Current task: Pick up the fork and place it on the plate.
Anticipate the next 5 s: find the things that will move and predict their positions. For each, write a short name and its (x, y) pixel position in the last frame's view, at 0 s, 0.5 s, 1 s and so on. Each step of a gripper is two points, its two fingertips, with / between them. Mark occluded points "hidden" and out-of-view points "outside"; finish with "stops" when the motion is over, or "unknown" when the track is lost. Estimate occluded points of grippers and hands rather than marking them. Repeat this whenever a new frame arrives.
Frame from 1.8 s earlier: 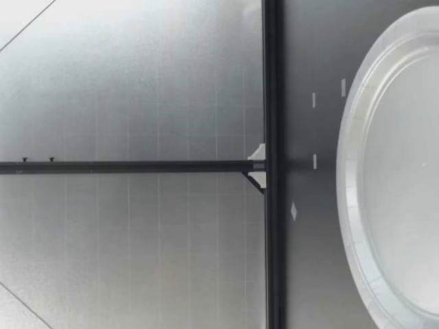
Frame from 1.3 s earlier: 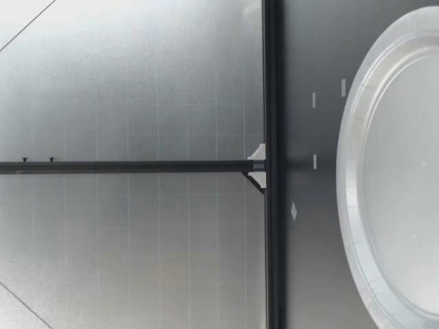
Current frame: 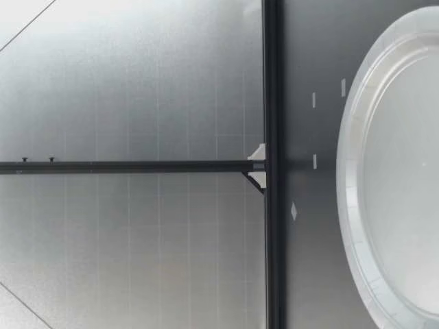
silver metal fork: hidden (43, 294) (52, 312) (108, 276) (112, 268) (117, 260) (107, 244) (41, 195) (148, 142) (255, 88) (362, 34)
left gripper: outside outside (13, 36)/(67, 36) (61, 128)/(119, 128) (77, 156)/(123, 156) (94, 184)/(128, 184) (104, 198)/(129, 197) (91, 154)/(117, 154) outside outside outside
right gripper: outside (88, 322)/(103, 324) outside (96, 250)/(116, 253) (97, 241)/(121, 243) (99, 232)/(125, 234) (93, 239)/(124, 236) (55, 307)/(98, 288) (92, 309)/(123, 297) (129, 311)/(149, 306) (167, 313)/(174, 315)

